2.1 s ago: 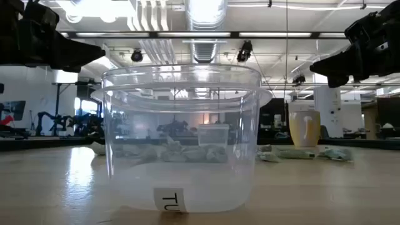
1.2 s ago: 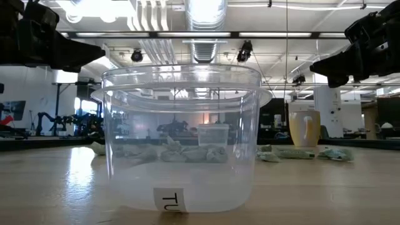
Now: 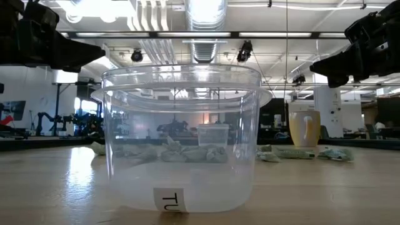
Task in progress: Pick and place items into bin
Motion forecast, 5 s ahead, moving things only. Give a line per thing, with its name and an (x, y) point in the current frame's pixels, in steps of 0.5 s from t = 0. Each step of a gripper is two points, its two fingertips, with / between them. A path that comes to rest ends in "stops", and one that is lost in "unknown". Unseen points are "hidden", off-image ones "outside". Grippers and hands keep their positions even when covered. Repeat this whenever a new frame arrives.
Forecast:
robot's left gripper: (105, 60)/(101, 59) (105, 60)/(101, 59) (105, 57)/(102, 56) (104, 34)/(103, 32) (104, 45)/(106, 43) (113, 53)/(112, 51) (115, 75)/(111, 75) (109, 99)/(104, 100) (111, 120)/(105, 121) (110, 138)/(104, 140) (108, 144)/(102, 146)
robot's right gripper: (313, 67)/(311, 69) (313, 66)/(310, 68) (312, 63)/(310, 66) (311, 58)/(310, 61) (312, 38)/(310, 41) (307, 29)/(304, 32) (299, 30)/(296, 33) (285, 37)/(282, 40) (277, 45)/(275, 47) stops

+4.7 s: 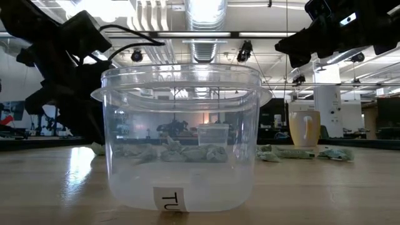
small pale green packet: (98, 149) (99, 149) (98, 149) (97, 148) (101, 139) (125, 100) (174, 79) (201, 106) (213, 130) (214, 139) (214, 139)
robot's left gripper: (110, 138)/(104, 140) (106, 149)/(100, 151) (100, 139)/(94, 140) (96, 149)/(90, 151) (100, 145)/(100, 145) (148, 90)/(148, 90) (186, 84)/(186, 84) (204, 109)/(204, 109) (206, 109)/(207, 112) (174, 84)/(170, 85) (131, 81)/(122, 81)
robot's right gripper: (277, 45)/(275, 47) (277, 45)/(275, 47) (277, 45)/(275, 47) (277, 45)/(275, 47) (277, 45)/(275, 47) (277, 45)/(275, 47) (277, 45)/(275, 47) (277, 45)/(274, 47) (277, 45)/(275, 47) (284, 57)/(280, 59) (291, 104)/(288, 106)

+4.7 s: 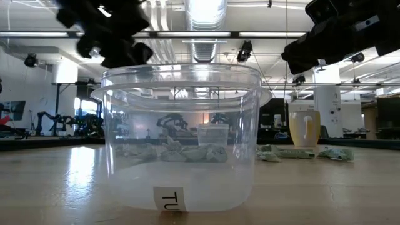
long green printed packet: (293, 154) (293, 154) (293, 154) (292, 153) (289, 148) (281, 123) (251, 105) (217, 91) (198, 95) (187, 143) (189, 170)
robot's left gripper: (151, 80)/(144, 79) (126, 76)/(117, 75) (123, 69)/(114, 68) (123, 75)/(114, 74) (123, 75)/(114, 74) (124, 75)/(114, 74) (124, 75)/(114, 74) (123, 76)/(114, 75) (123, 77)/(113, 76) (122, 82)/(112, 81) (123, 120)/(113, 122)
robot's right gripper: (285, 55)/(282, 57) (288, 117)/(285, 118) (292, 143)/(289, 143) (302, 155)/(296, 155) (298, 153)/(297, 153) (286, 127)/(286, 127) (261, 66)/(261, 66) (212, 71)/(211, 71) (210, 71)/(210, 71) (213, 47)/(196, 54) (240, 65)/(232, 65)

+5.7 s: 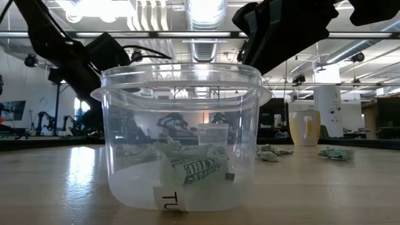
small pale green packet: (131, 150) (133, 149) (154, 130) (195, 101) (206, 113) (212, 130) (213, 134) stops
robot's left gripper: (141, 135)/(137, 138) (139, 145)/(136, 147) (157, 121)/(157, 121) (194, 88)/(194, 88) (212, 102)/(212, 102) (206, 104)/(207, 105) (182, 93)/(180, 94) (138, 76)/(133, 75) (122, 56)/(117, 55) (122, 58)/(117, 57) (123, 61)/(118, 60)
robot's right gripper: (249, 77)/(244, 77) (249, 77)/(244, 77) (248, 77)/(244, 77) (246, 76)/(242, 76) (249, 77)/(245, 76) (248, 76)/(244, 76) (272, 117)/(268, 115) (257, 141)/(253, 137) (267, 156)/(262, 150) (262, 149)/(260, 147) (265, 148)/(265, 148)

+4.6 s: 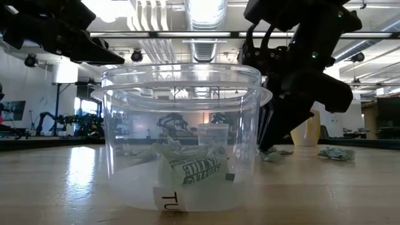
green printed packet: (271, 157) (267, 156) (264, 156) (264, 156) (264, 156) (264, 156) (265, 155) (265, 154) (255, 115) (237, 50) (230, 4)
robot's left gripper: (122, 59)/(117, 58) (123, 61)/(118, 60) (123, 61)/(118, 60) (123, 63)/(118, 62) (125, 65)/(120, 64) (125, 69)/(120, 68) (125, 69)/(120, 69) (125, 70)/(120, 69) (125, 70)/(120, 69) (125, 70)/(120, 69) (127, 73)/(122, 73)
robot's right gripper: (261, 147)/(260, 146) (265, 145)/(265, 145) (264, 91)/(264, 91) (257, 125)/(254, 124) (267, 142)/(262, 139) (262, 143)/(258, 141) (265, 155)/(261, 151) (264, 154)/(264, 154) (252, 127)/(252, 127) (232, 52)/(232, 52) outside/(220, 0)

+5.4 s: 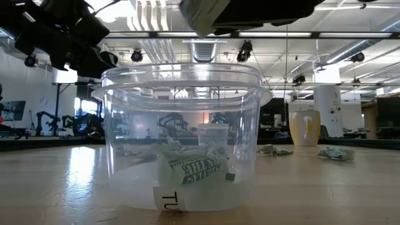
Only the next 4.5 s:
green printed packet: (203, 13) (184, 58) (175, 107) (166, 166) stops
small pale green packet: (119, 151) (119, 151) (119, 151) (119, 151) (119, 151) (119, 151) (119, 151) (118, 151) (123, 143) (149, 114)
robot's left gripper: (128, 78)/(123, 77) (128, 77)/(123, 77) (128, 77)/(123, 77) (121, 95)/(114, 95) (120, 121)/(109, 119) (127, 135)/(116, 134) (127, 148)/(117, 149) (124, 146)/(121, 147) (128, 142)/(128, 142) (151, 103)/(151, 103)
robot's right gripper: (190, 16)/(190, 16) (178, 69)/(178, 69) (185, 68)/(182, 68) (197, 35)/(187, 40) (231, 47)/(224, 50) (240, 65)/(235, 67) (240, 66)/(236, 67) (241, 67)/(236, 68) (241, 67)/(237, 68) (248, 77)/(244, 77)

